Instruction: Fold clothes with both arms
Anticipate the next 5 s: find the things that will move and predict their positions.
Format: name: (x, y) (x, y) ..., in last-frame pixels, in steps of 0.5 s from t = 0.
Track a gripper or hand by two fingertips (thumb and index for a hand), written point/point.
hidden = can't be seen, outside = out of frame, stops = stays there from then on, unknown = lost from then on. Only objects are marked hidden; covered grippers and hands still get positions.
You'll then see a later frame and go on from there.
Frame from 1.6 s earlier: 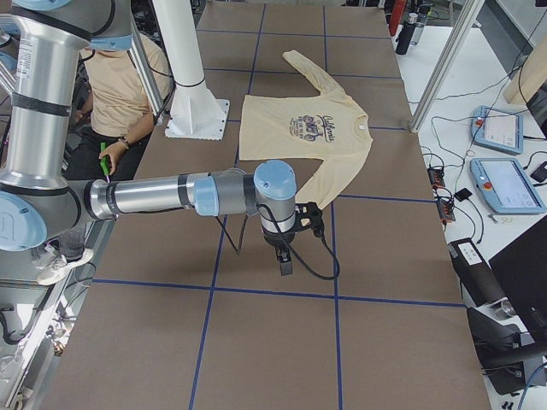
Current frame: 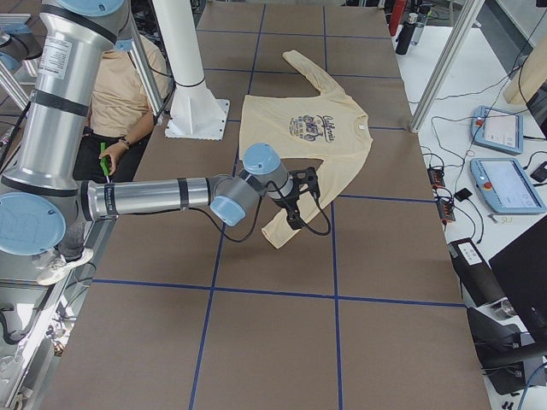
pale yellow long-sleeve shirt: (311, 139) (311, 139) (311, 139) (311, 139) (311, 139) (311, 139) (311, 139) (311, 137) (311, 134) (311, 131) (310, 127)
robot's right gripper: (297, 201)/(301, 225) (290, 211)/(292, 234) (285, 231)/(286, 250) (279, 236)/(281, 252) (277, 237)/(279, 250) (278, 241)/(279, 247) (279, 242)/(279, 242) (285, 226)/(285, 226) (304, 190)/(304, 190) (330, 133)/(330, 133) (336, 99)/(336, 99)

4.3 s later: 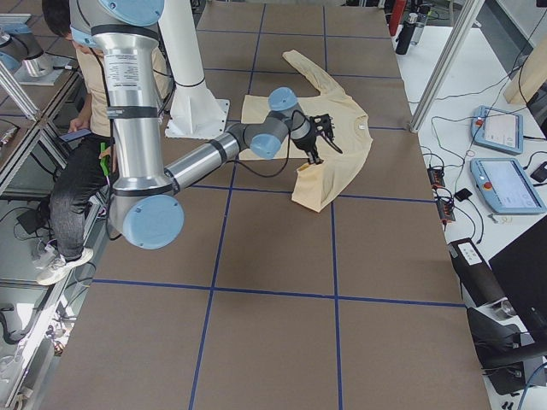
pale yellow long-sleeve shirt: (311, 133) (310, 129) (309, 125) stops
hand on the left: (79, 127)/(69, 133) (79, 126)/(68, 132) (79, 125)/(68, 130) (83, 125)/(77, 131) (85, 124)/(80, 130) (86, 122)/(79, 128) (83, 122)/(77, 128) (74, 125)/(72, 132) outside outside outside
hand on the right: (99, 157)/(111, 173) (99, 157)/(111, 174) (99, 157)/(111, 174) (99, 157)/(111, 174) (93, 148)/(101, 163) (82, 134)/(83, 144) (76, 127)/(73, 135) (79, 136)/(77, 145) outside outside outside
robot's left gripper: outside outside outside outside outside outside outside (315, 11)/(309, 17) (310, 23)/(304, 30) (305, 36)/(301, 42) (299, 48)/(298, 53)
robot's right gripper: (319, 162)/(319, 162) (334, 112)/(334, 112) (338, 90)/(338, 90) (336, 76)/(336, 76) (333, 76)/(333, 76) (337, 63)/(336, 73) (347, 66)/(346, 79) (335, 102)/(339, 118) (320, 146)/(328, 164) (315, 161)/(324, 181) (315, 162)/(324, 182)

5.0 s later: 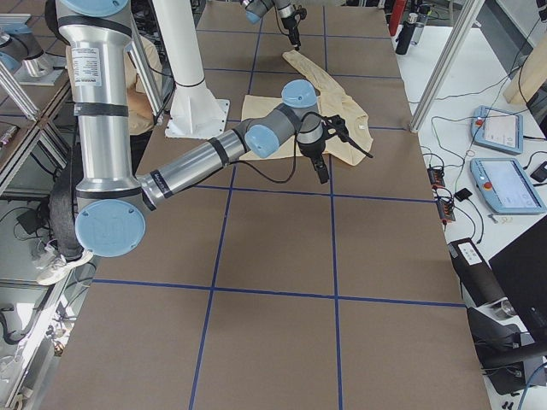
robot's left gripper: (300, 48)/(298, 52) (298, 51)/(297, 55) (298, 52)/(296, 55) (297, 52)/(296, 55) (297, 52)/(296, 55) (296, 52)/(295, 55) (294, 53)/(293, 56) (294, 55)/(294, 55) (295, 47)/(295, 47) (310, 47)/(310, 47) (320, 63)/(320, 64)

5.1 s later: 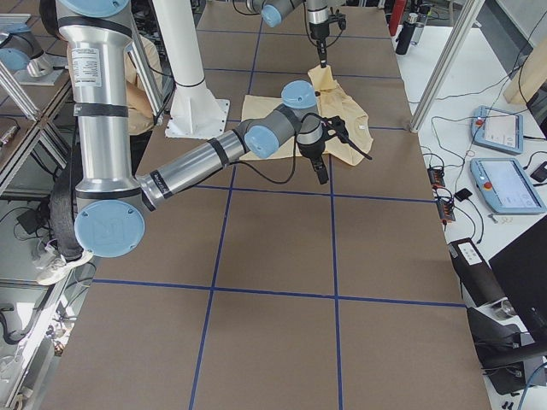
green-handled reacher tool: hidden hidden (45, 220) (45, 220) (44, 222) (43, 224) (54, 227) (67, 229) (80, 231) (80, 238) (76, 247)
hand on the left: outside outside outside outside outside outside outside outside (102, 161)/(95, 167) (102, 166)/(95, 172) (102, 174)/(94, 180)
hand on the right: outside outside outside outside outside outside outside outside (103, 160)/(97, 170) (103, 166)/(97, 177) (103, 174)/(96, 185)
robot's left gripper: (323, 69)/(323, 69) (339, 101)/(340, 102) (336, 123)/(336, 123) (337, 132)/(339, 134) (331, 128)/(338, 135) (312, 106)/(316, 114) (293, 73)/(291, 79) (282, 75)/(279, 82) (263, 85)/(261, 92) (251, 91)/(250, 97) (249, 94)/(248, 99)
robot's right gripper: (314, 162)/(323, 182) (314, 163)/(323, 183) (314, 163)/(323, 183) (314, 163)/(323, 183) (315, 161)/(323, 182) (313, 149)/(317, 171) (293, 138)/(294, 158) (269, 135)/(268, 153) (263, 134)/(262, 151) stops

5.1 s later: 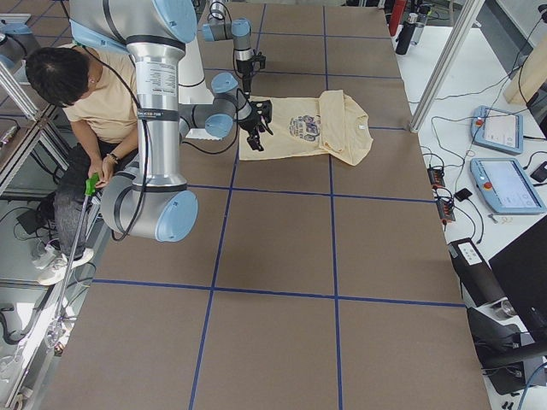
green-handled reacher tool: (75, 249) (84, 238) (92, 227) (99, 218) stops
robot's right gripper: (263, 133)/(262, 150) (263, 133)/(262, 150) (263, 133)/(262, 151) (262, 135)/(261, 152) (258, 143)/(257, 157) (255, 146)/(254, 158) (252, 148)/(252, 156) (248, 153)/(248, 158) (246, 155)/(245, 160) stops

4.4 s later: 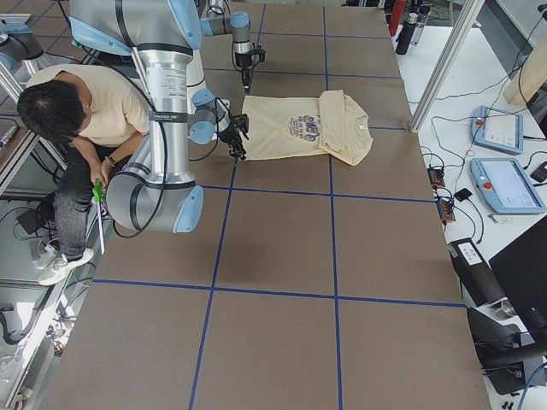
robot's left gripper: (248, 94)/(248, 94) (248, 94)/(248, 94) (248, 94)/(248, 94) (248, 94)/(248, 94) (244, 85)/(244, 85) (240, 75)/(240, 75) (245, 87)/(245, 89) (247, 97)/(247, 100) (246, 99)/(245, 102) (243, 100)/(243, 103) (241, 101)/(241, 104)
robot's right gripper: (244, 154)/(244, 159) (244, 156)/(244, 161) (244, 157)/(244, 160) (244, 156)/(244, 156) (243, 135)/(243, 135) (232, 122)/(232, 122) stops

